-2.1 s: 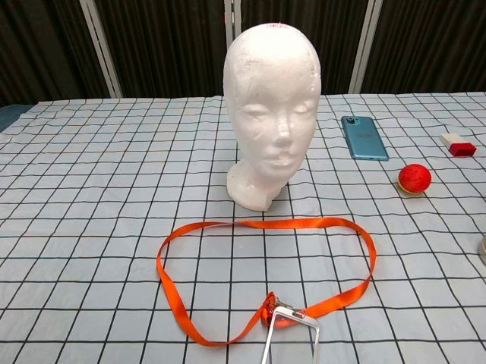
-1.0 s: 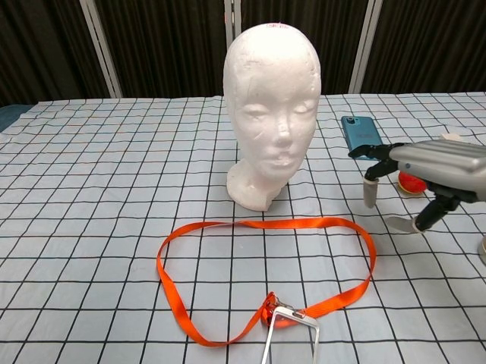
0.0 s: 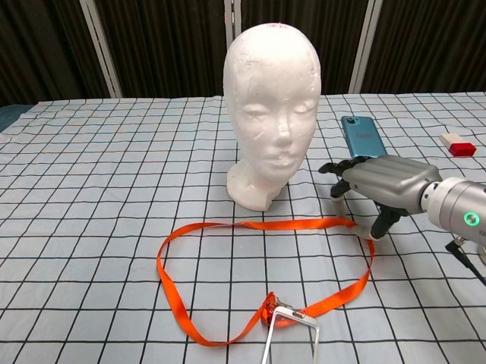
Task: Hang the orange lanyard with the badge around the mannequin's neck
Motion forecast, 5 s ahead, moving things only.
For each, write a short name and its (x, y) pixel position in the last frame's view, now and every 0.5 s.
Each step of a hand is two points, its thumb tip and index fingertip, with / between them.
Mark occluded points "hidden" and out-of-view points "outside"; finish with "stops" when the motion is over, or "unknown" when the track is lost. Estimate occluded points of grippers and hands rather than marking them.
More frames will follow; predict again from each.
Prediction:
orange lanyard with badge: (269, 292) (269, 293) (271, 291) (271, 285) (270, 281) (270, 282) (271, 282) (271, 281) (270, 272) (270, 241) (273, 196)
left robot hand: outside outside outside (110, 215)/(131, 173) (172, 224)/(184, 203) (185, 240)/(194, 223) (186, 239)/(193, 231) (185, 235)/(191, 231) (176, 212)/(182, 210) (167, 157)/(172, 154) (173, 94)/(179, 92)
right robot hand: (352, 228)/(343, 218) (347, 228)/(341, 221) (354, 219)/(351, 214) (352, 200)/(349, 196) (351, 193)/(348, 188) (355, 196)/(352, 191) (354, 198)/(351, 193) (354, 196)/(351, 193) (357, 184)/(354, 180) (361, 137)/(356, 133) (356, 61)/(350, 56)

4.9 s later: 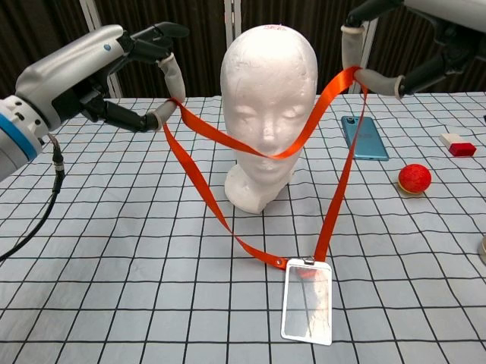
orange lanyard with badge: (273, 203) (270, 165) (270, 124) (267, 125) (267, 148) (267, 190) stops
left robot hand: (174, 103)/(180, 101) (171, 59)/(175, 55) (183, 21)/(187, 16) (180, 33)/(182, 28) (185, 64)/(183, 20) (174, 81)/(177, 31) (110, 104)/(141, 72) (50, 165)/(121, 158) (148, 228)/(211, 223) (234, 224)/(284, 222) (260, 240)/(306, 238)
right robot hand: (356, 74)/(351, 70) (353, 9)/(349, 3) outside (354, 0)/(350, 0) (349, 12)/(354, 0) (371, 26)/(382, 0) (436, 33)/(452, 0) outside outside outside outside

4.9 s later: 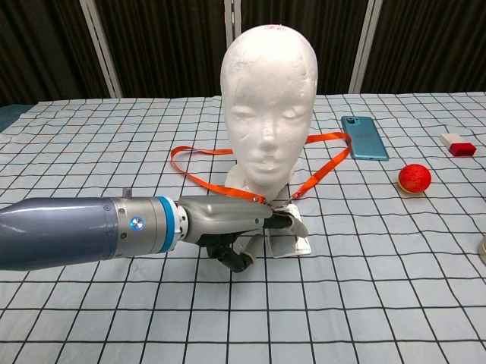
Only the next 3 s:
orange lanyard with badge: (267, 190) (270, 195) (268, 220) (266, 241) stops
left robot hand: (260, 237)/(306, 234) (260, 253)/(308, 254) (250, 295)/(306, 301) (232, 328)/(295, 337) (232, 265)/(306, 266) (97, 223)/(175, 144) outside

